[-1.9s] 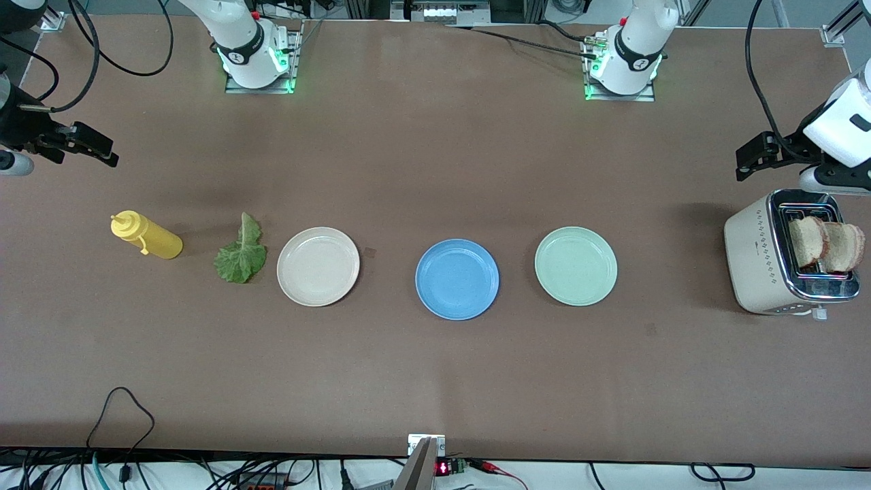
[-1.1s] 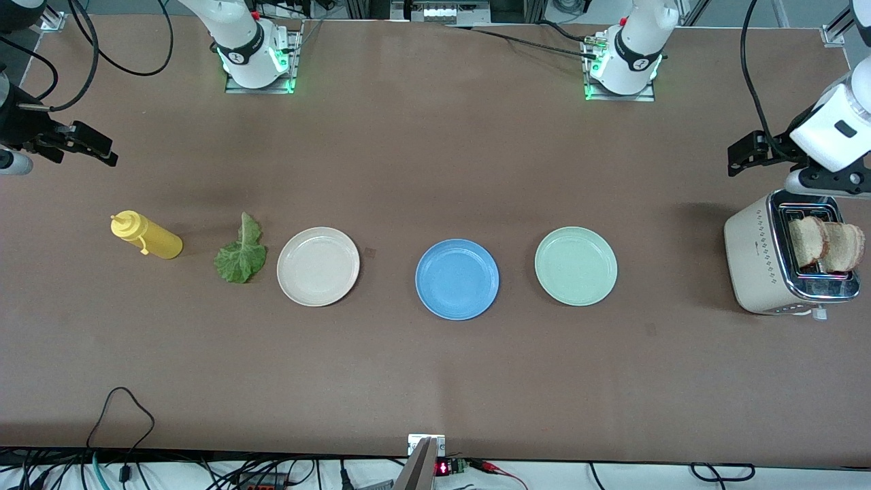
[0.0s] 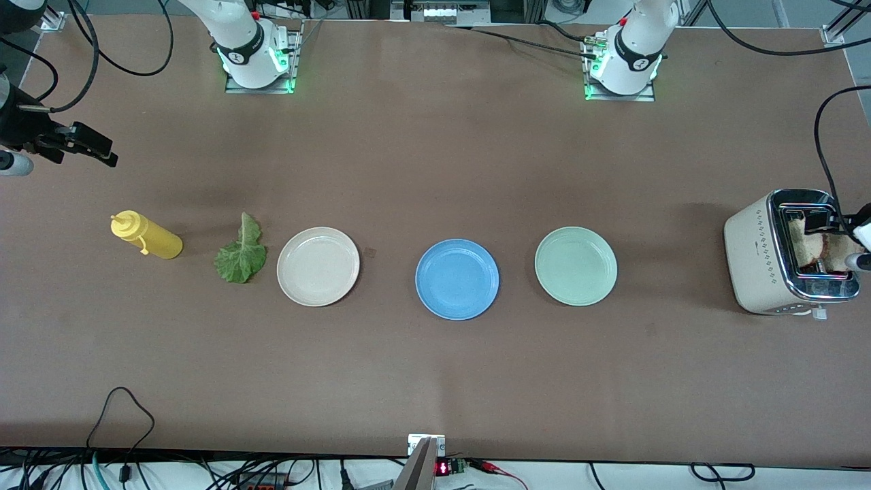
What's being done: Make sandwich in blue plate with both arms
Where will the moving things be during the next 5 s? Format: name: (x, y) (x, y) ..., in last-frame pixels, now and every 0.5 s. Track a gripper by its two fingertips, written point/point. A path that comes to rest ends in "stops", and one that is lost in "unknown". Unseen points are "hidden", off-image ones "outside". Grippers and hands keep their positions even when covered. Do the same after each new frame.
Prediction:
bread slice: (806, 242) (806, 242) (808, 239) (755, 210) (622, 219) (521, 242) (487, 254) (459, 266) (452, 271) (457, 279) (457, 279)
robot's left gripper: (808, 229)/(859, 236) (804, 236)/(824, 239) (825, 230)/(829, 231) (787, 193)/(791, 195) (633, 212)/(635, 214) (536, 238)/(537, 239) (487, 251)/(488, 252) (473, 260)/(474, 260) (465, 264)/(470, 266) (506, 262)/(525, 279) (592, 238)/(622, 260)
robot's right gripper: (63, 159)/(113, 163) (63, 159)/(113, 163) (63, 160)/(113, 163) (63, 160)/(113, 163) (63, 160)/(113, 164) (64, 161)/(114, 164) (64, 161)/(114, 165) (86, 192)/(134, 195) (167, 239)/(209, 237) (207, 254)/(244, 251) (220, 250)/(253, 247)

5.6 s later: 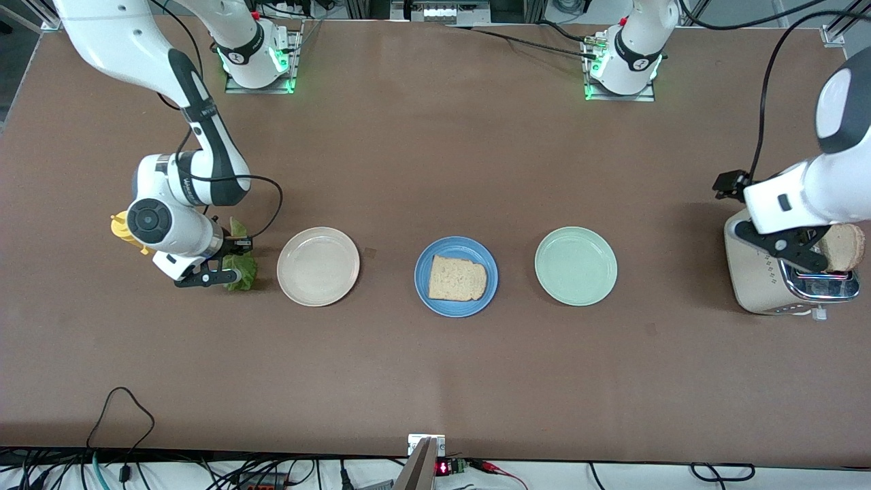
green lettuce leaf: (238, 260) (291, 273) (381, 261) (442, 263) (459, 265) (463, 271) (463, 279) (462, 287) (459, 294) stops
robot's left gripper: (721, 194)/(770, 216) (744, 165)/(803, 177) (754, 161)/(812, 168) (762, 161)/(819, 166) (772, 162)/(830, 165) (778, 162)/(835, 164) (774, 162)/(831, 165) stops
robot's right gripper: (233, 252)/(238, 252) (284, 255)/(287, 254) (364, 247)/(366, 244) (421, 257)/(421, 254) (443, 263)/(442, 260) (449, 274)/(448, 271) (449, 281)/(448, 278) (454, 291)/(454, 271) (438, 293)/(445, 257) (342, 299)/(369, 260) (229, 306)/(267, 272)

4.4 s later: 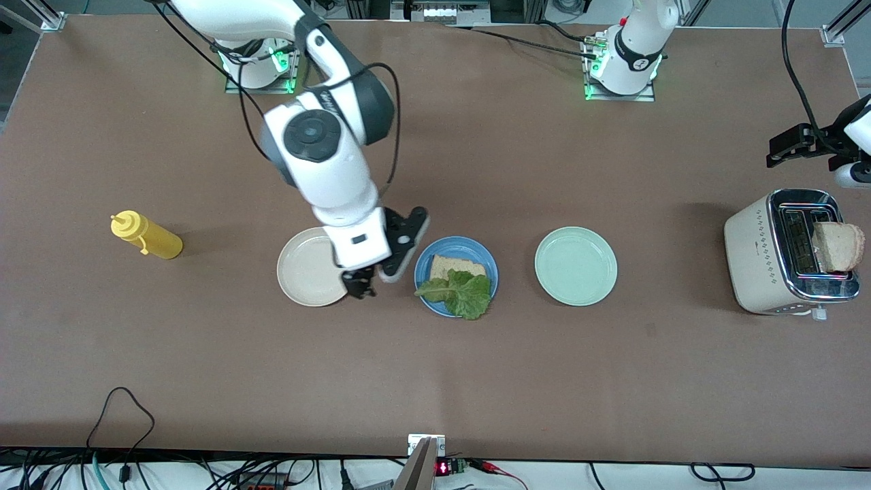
robot's right gripper: (373, 294)/(395, 254) (256, 306)/(291, 270) (180, 303)/(221, 273) (100, 257)/(139, 231) (95, 232)/(120, 199) (117, 241)/(135, 205) (114, 242)/(133, 207) (122, 237)/(138, 202) (131, 243)/(147, 208) (144, 249)/(159, 216) (154, 251)/(169, 221)

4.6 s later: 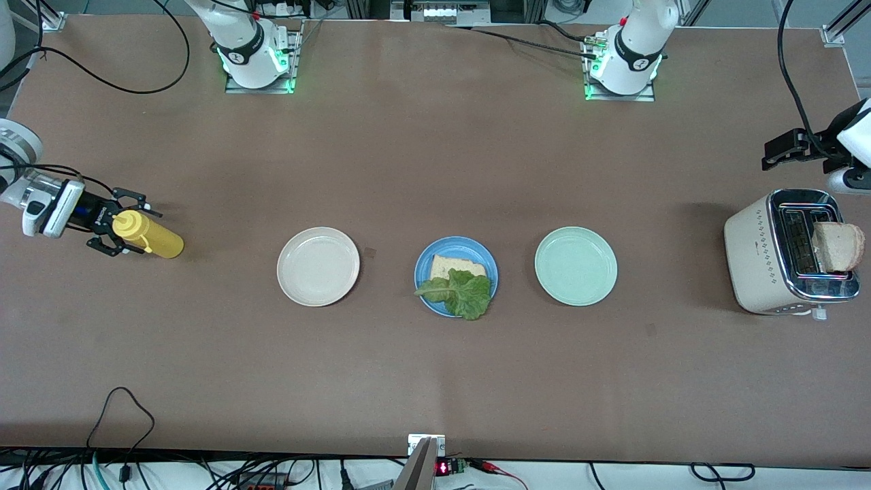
yellow mustard bottle: (148, 234) (154, 244) (160, 254) (185, 266) (291, 279) (356, 278) (361, 298) (377, 295) (392, 293) (379, 293) (359, 294)
robot's right gripper: (145, 251)/(161, 217) (157, 251)/(170, 224) (157, 252)/(167, 231) (194, 287)/(202, 264) (298, 297)/(307, 275) (359, 291)/(366, 272) (357, 316)/(360, 299) (391, 306)/(390, 291) (391, 311)/(387, 297) (395, 305)/(390, 291) (365, 309)/(367, 293)

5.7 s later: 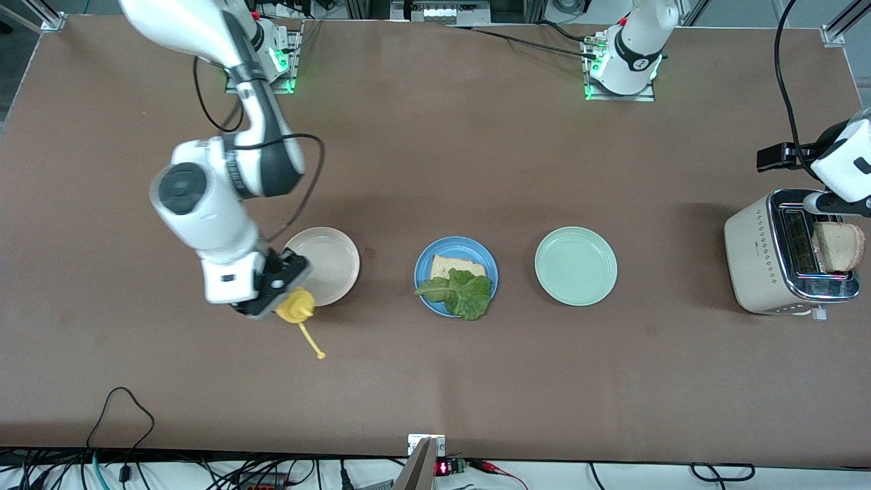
bread slice: (837, 246) (837, 246) (837, 246) (837, 246) (837, 246) (837, 246) (837, 246) (837, 246) (834, 247) (796, 236) (742, 220)
yellow mustard bottle: (290, 301) (209, 292) (178, 264) (170, 245) (160, 240) stops
robot's left gripper: (762, 166)/(820, 167) (762, 167)/(820, 168) (761, 174)/(820, 177) (749, 175)/(807, 179) (750, 176)/(808, 180) (781, 178)/(842, 183) outside (842, 236)/outside (839, 238)/(857, 242) (867, 244)/outside (841, 208)/(848, 211)
robot's right gripper: (270, 310)/(289, 292) (207, 302)/(222, 282) (186, 280)/(197, 259) (180, 259)/(188, 239) (165, 254)/(174, 234) (164, 250)/(173, 232) (145, 254)/(163, 221) (106, 244)/(122, 210) (58, 243)/(86, 206) (114, 238)/(153, 214) (151, 225)/(195, 218)

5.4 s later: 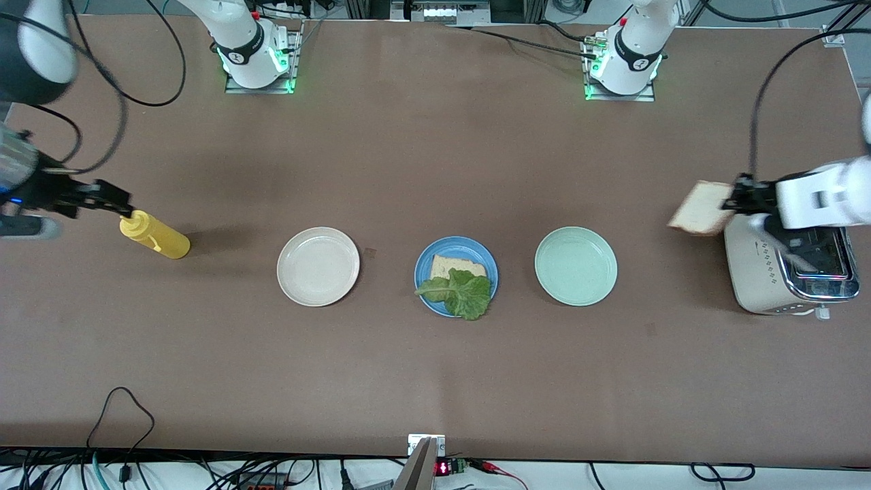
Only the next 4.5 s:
bread slice: (704, 208) (551, 221) (513, 245) (476, 270) (462, 279) stops
robot's left gripper: (721, 205)/(724, 208) (572, 224)/(575, 226) (503, 274)/(504, 274) (480, 278)/(481, 279) (486, 280)/(490, 284) (509, 269)/(526, 286) (596, 233)/(624, 256) (686, 201)/(727, 226) (727, 161)/(785, 165) (733, 154)/(792, 156)
robot's right gripper: (77, 213)/(128, 213) (32, 192)/(80, 198) (37, 185)/(88, 190) (49, 162)/(99, 166) stops

